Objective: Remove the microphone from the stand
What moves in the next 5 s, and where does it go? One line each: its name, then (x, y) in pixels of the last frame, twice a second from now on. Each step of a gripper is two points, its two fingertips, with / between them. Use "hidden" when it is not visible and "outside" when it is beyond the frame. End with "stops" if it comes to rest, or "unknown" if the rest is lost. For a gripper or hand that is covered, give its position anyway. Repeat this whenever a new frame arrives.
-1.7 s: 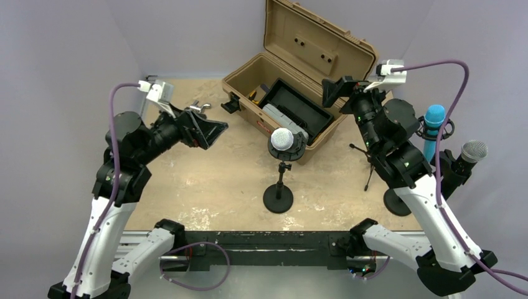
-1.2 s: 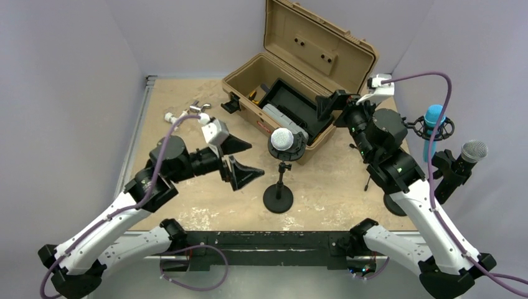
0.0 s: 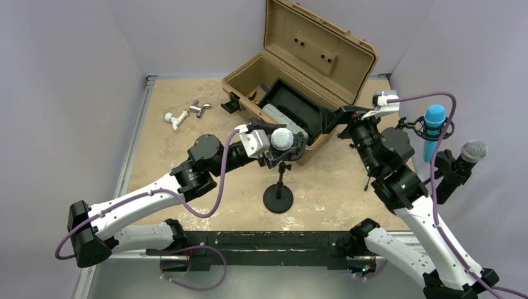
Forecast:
white microphone: (282, 143) (283, 141) (275, 133) (233, 121) (196, 131) (200, 163) (202, 169) stops
robot's left gripper: (287, 127)/(296, 145) (290, 130)/(295, 142) (289, 122)/(294, 135) (248, 103)/(257, 114) (189, 123)/(199, 124) (199, 155)/(208, 155) (201, 164)/(209, 164) (201, 166)/(210, 166) (198, 166)/(213, 167) (197, 164)/(213, 164) (199, 135)/(217, 136)
robot's right gripper: (322, 106)/(350, 105) (324, 106)/(352, 104) (323, 107)/(351, 105) (321, 108)/(349, 106) (320, 109)/(347, 106) (317, 112)/(344, 109) (323, 113)/(350, 109) (323, 113)/(350, 110) (324, 114)/(351, 110) (324, 114)/(351, 110) (313, 116)/(340, 111)

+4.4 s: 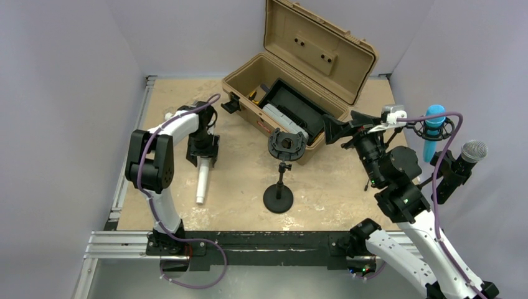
robot's left gripper: (198, 166)/(213, 166) (198, 136)/(216, 136) (243, 143)/(253, 156) (262, 161)/(269, 166) (274, 163)/(280, 166) (276, 164)/(282, 165) (277, 162)/(283, 164) (275, 160)/(284, 162) (276, 161)/(283, 162) (278, 168)/(283, 170) (267, 188)/(277, 191)
robot's right gripper: (324, 114)/(351, 110) (315, 116)/(341, 111) (308, 118)/(333, 109) (298, 149)/(316, 138) (293, 163)/(306, 153) (288, 164)/(299, 156) (286, 166)/(296, 158) (286, 165)/(296, 157) (285, 162)/(295, 154) (285, 170)/(295, 163) (287, 173)/(297, 166)

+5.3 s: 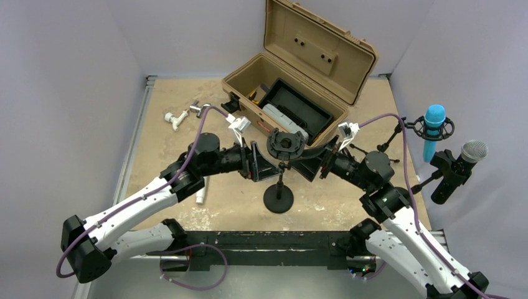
robot's left gripper: (270, 165)/(281, 171) (273, 163)/(286, 165) (278, 163)/(285, 169) (272, 155)/(283, 160) (269, 155)/(281, 158) (265, 155)/(278, 159) (262, 156)/(275, 160) (261, 158)/(275, 162) (265, 162)/(279, 165) stops
robot's right gripper: (289, 160)/(299, 152) (286, 156)/(294, 152) (289, 161)/(297, 155) (286, 159)/(294, 154) (284, 160)/(290, 156) (283, 160)/(290, 157) (281, 160)/(289, 157) (280, 159)/(289, 157) (284, 164)/(294, 163) (284, 176)/(296, 175) (289, 163)/(305, 159)

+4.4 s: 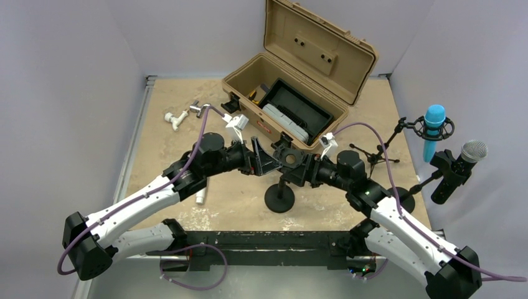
black round-base stand with shock mount: (283, 177) (283, 177) (283, 177) (279, 174) (264, 160) (243, 137) (247, 138) stops
robot's left gripper: (267, 161)/(281, 164) (267, 164)/(282, 166) (269, 183)/(283, 190) (274, 180)/(286, 191) (267, 169)/(272, 172) (240, 145)/(246, 145) (246, 143)/(253, 143) (239, 147)/(263, 148) (234, 142)/(258, 149) (233, 131)/(252, 149) (200, 136)/(222, 157)
robot's right gripper: (285, 176)/(296, 175) (285, 167)/(300, 163) (309, 140)/(328, 137) (319, 130)/(338, 128) (322, 127)/(341, 125) (322, 127)/(341, 124) (323, 126)/(342, 124) (321, 124)/(342, 123) (336, 105)/(365, 113) (358, 126)/(379, 141) (375, 116)/(396, 134)

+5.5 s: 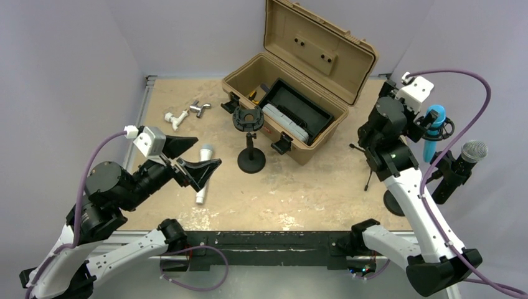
blue microphone: (432, 131) (432, 131) (432, 131) (432, 131) (432, 129) (434, 113) (433, 96) (398, 49) (276, 90) (198, 154) (202, 170)
robot's left gripper: (199, 138)/(221, 159) (215, 140)/(236, 160) (219, 141)/(240, 162) (219, 142)/(239, 163) (219, 142)/(239, 163) (219, 142)/(239, 162) (214, 140)/(236, 158) (189, 133)/(217, 144) (141, 138)/(172, 133) (121, 146)/(150, 134) (126, 145)/(154, 136)
robot's right gripper: (402, 98)/(431, 117) (423, 96)/(452, 112) (428, 94)/(457, 108) (428, 101)/(455, 114) (437, 101)/(450, 107) (435, 81)/(450, 87) (449, 61)/(468, 67) (411, 21)/(429, 24) (245, 68)/(253, 66) (185, 131)/(195, 129) (192, 146)/(202, 144)

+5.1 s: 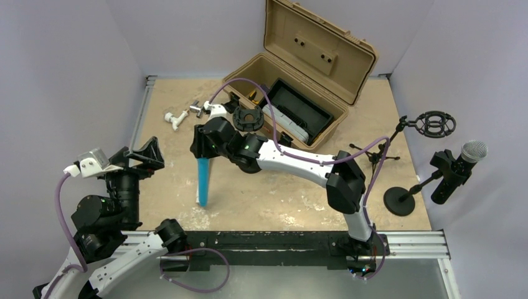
blue microphone: (204, 172) (214, 171) (222, 177) stops
robot's left gripper: (127, 145)/(154, 136) (130, 145)/(157, 137) (132, 145)/(158, 138) (134, 145)/(160, 138) (135, 144)/(161, 138) (136, 144)/(162, 137) (137, 144)/(163, 137) (140, 143)/(166, 137) stops
robot's right gripper: (193, 148)/(204, 145) (205, 142)/(216, 141) (212, 142)/(223, 141) (214, 141)/(225, 140) (213, 140)/(228, 138) (201, 132)/(217, 129) (255, 107)/(275, 106) (353, 105)/(363, 113) (375, 119)/(384, 127) (392, 119)/(399, 128) (379, 114)/(388, 121)

